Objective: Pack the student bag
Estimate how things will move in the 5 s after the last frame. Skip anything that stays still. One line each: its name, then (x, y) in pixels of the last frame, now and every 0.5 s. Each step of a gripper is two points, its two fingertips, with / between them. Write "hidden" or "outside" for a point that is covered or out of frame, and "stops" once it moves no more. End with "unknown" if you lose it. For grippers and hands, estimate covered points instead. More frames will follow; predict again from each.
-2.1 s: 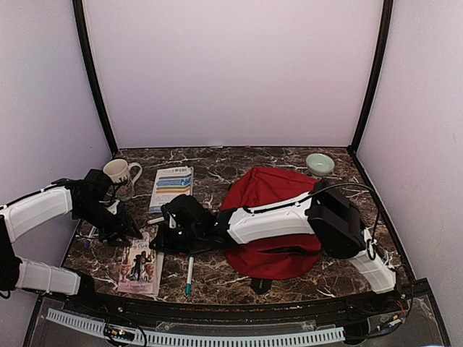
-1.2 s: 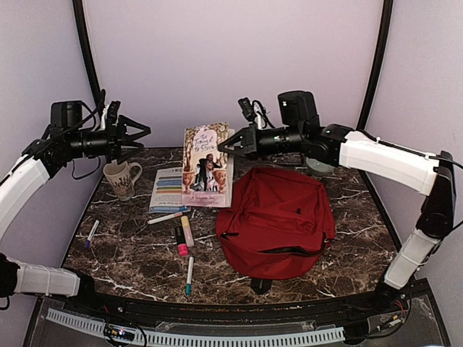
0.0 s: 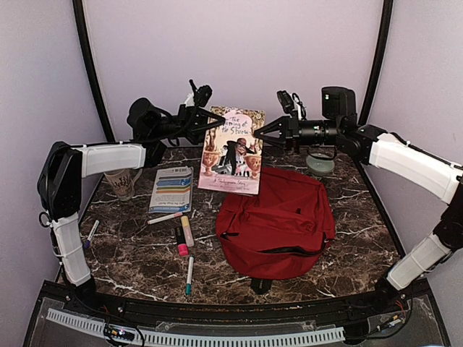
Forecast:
pink paperback book: (232, 151) (243, 160) (253, 141) (266, 135) (272, 137) (271, 140) (277, 156) (312, 174) (348, 197) (346, 209) (329, 196)
robot's left gripper: (227, 127)/(225, 123) (237, 136)/(237, 135) (236, 121)/(236, 120) (246, 120)/(246, 119) (249, 123)/(249, 121) (252, 122)/(252, 120) (254, 141)/(255, 138) (254, 165)/(263, 166) (235, 198)/(243, 209) (229, 199)/(238, 210) (227, 199)/(236, 210)
robot's right gripper: (255, 135)/(256, 135) (262, 138)/(269, 146) (293, 127)/(306, 147) (273, 139)/(279, 163) (302, 139)/(310, 165) (282, 146)/(285, 158) (287, 155)/(287, 156) (318, 174)/(319, 175) (361, 195)/(362, 196) (354, 209)/(355, 210) (309, 197)/(310, 197)

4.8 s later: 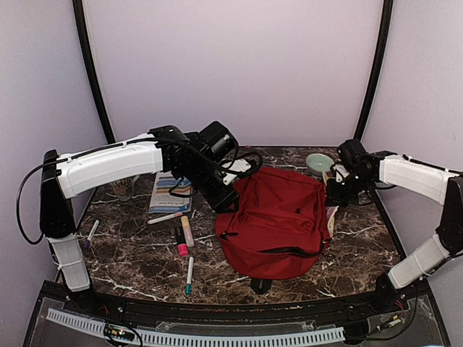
pink paperback book: (330, 204) (329, 188) (328, 171) (328, 164) (328, 172) (322, 176) (313, 185) (287, 212) (261, 231) (251, 208) (255, 217)
blue and white dog book: (171, 189) (167, 190) (162, 191) stops
red backpack: (273, 223) (257, 222) (241, 221) (231, 220) (231, 220) (231, 220) (231, 220) (231, 220) (232, 219) (237, 211) (238, 213)
pink and black highlighter: (181, 241) (177, 243) (173, 245) stops
pale highlighter with yellow cap: (187, 231) (183, 233) (178, 236) stops
robot's left gripper: (228, 200)/(237, 211) (222, 202)/(231, 212) (233, 223)/(242, 235) (240, 235)/(249, 245) (248, 242)/(253, 247) (247, 221)/(248, 222) (240, 196)/(240, 196) (251, 188)/(252, 189) (251, 178)/(251, 178) (250, 168)/(251, 169) (265, 180)/(266, 180)
robot's right gripper: (325, 204)/(326, 204) (289, 175)/(290, 175) (310, 170)/(312, 170) (335, 169)/(336, 170) (333, 172)/(334, 173) (329, 174)/(331, 175) (324, 181)/(324, 183) (293, 223)/(293, 225) (267, 231)/(268, 233) (255, 194)/(256, 195) (263, 209)/(264, 209)

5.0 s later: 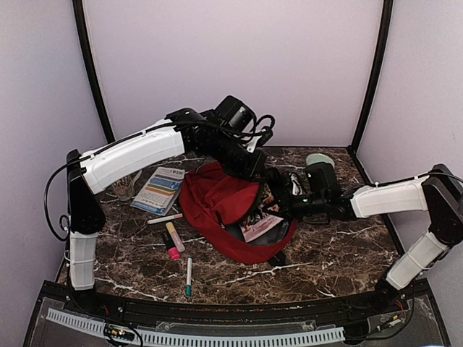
blue and white dog book: (159, 191) (159, 191) (159, 191) (159, 191) (159, 191) (159, 191) (159, 191) (159, 191) (158, 190) (160, 189) (172, 175)
robot's left gripper: (266, 180)/(267, 180) (273, 183)/(274, 183) (272, 181)/(272, 181) (248, 194)/(249, 194) (222, 181)/(242, 186) (162, 170)/(183, 173) (152, 192)/(168, 198) (157, 201)/(169, 207) (157, 199)/(161, 201) (155, 200)/(155, 200) (155, 172)/(155, 172)
robot's right gripper: (264, 210)/(265, 210) (258, 197)/(267, 202) (292, 194)/(306, 199) (303, 193)/(318, 195) (297, 188)/(312, 189) (295, 181)/(311, 183) (292, 182)/(309, 185) (300, 180)/(317, 183) (305, 179)/(322, 183) (309, 181)/(326, 186) (307, 183)/(324, 187)

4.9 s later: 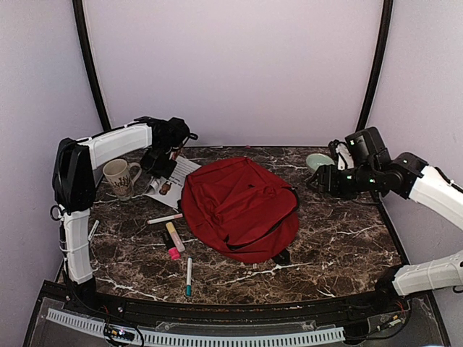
blue and white dog book: (171, 181) (180, 137) (219, 116) (245, 120) (246, 111) (253, 110) (263, 110) (262, 100) (266, 89) (270, 90) (279, 103)
robot's left gripper: (156, 175)/(156, 175) (162, 140)/(163, 140) (201, 136)/(202, 136) (223, 130)/(224, 129) (238, 114)/(238, 113) (242, 112)/(242, 111) (255, 117)/(255, 116) (254, 104)/(254, 103) (254, 102)/(254, 101) (254, 108)/(253, 105) (179, 96)/(184, 75)
robot's right gripper: (308, 184)/(325, 188) (302, 179)/(320, 180) (322, 182)/(342, 181) (326, 187)/(344, 188) (326, 172)/(344, 176) (311, 143)/(314, 160) (291, 114)/(282, 138) (291, 121)/(285, 144) (281, 108)/(274, 123) (279, 110)/(277, 113) (286, 121)/(286, 123)

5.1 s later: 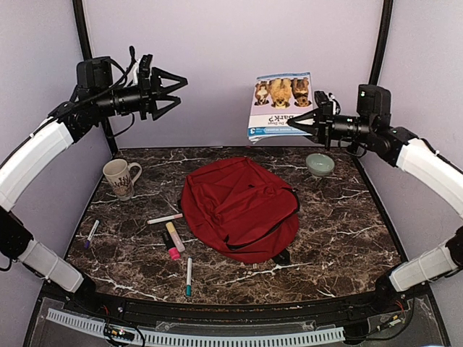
blue and white dog book: (281, 106) (329, 150) (338, 159) (342, 163) (338, 166) (335, 167) (335, 167) (335, 167) (334, 166) (334, 166) (328, 161)
robot's left gripper: (180, 101)/(187, 83) (208, 143)/(226, 140) (209, 146)/(229, 152) (250, 194)/(264, 209) (256, 218)/(268, 235) (256, 226)/(266, 243) (257, 229)/(267, 243) (264, 217)/(272, 229) (265, 233)/(269, 239) (269, 223)/(269, 224) (251, 181)/(251, 181)
robot's right gripper: (288, 124)/(289, 125) (333, 173)/(334, 174) (352, 180)/(353, 180) (350, 188)/(351, 188) (345, 190)/(346, 190) (342, 190)/(343, 190) (342, 190)/(343, 191) (342, 188)/(343, 189) (341, 188)/(342, 189) (342, 189)/(343, 190) (338, 185)/(339, 186)

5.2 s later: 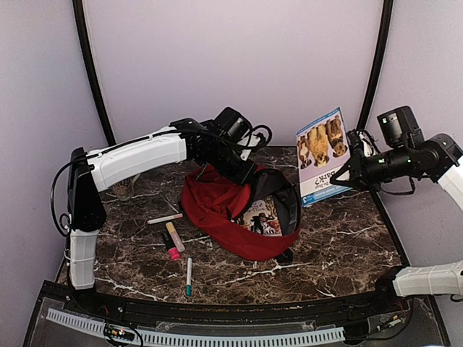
blue and white dog book: (323, 158) (312, 179) (304, 207) (294, 226) (283, 227) (266, 214) (254, 206) stops
robot's left gripper: (251, 180)/(252, 180) (249, 171)/(249, 171) (251, 172)/(251, 172) (253, 173)/(253, 173) (255, 174)/(255, 174) (258, 176)/(259, 176) (259, 180)/(259, 180) (257, 178)/(257, 178) (260, 175)/(260, 175) stops
robot's right gripper: (331, 181)/(332, 181) (321, 185)/(321, 187) (319, 222)/(319, 224) (306, 232)/(307, 234) (295, 235)/(295, 236) (277, 218)/(278, 219) (264, 207)/(264, 208) (267, 210)/(268, 210) (257, 208)/(257, 209) (263, 209)/(266, 210) (283, 202)/(291, 205)

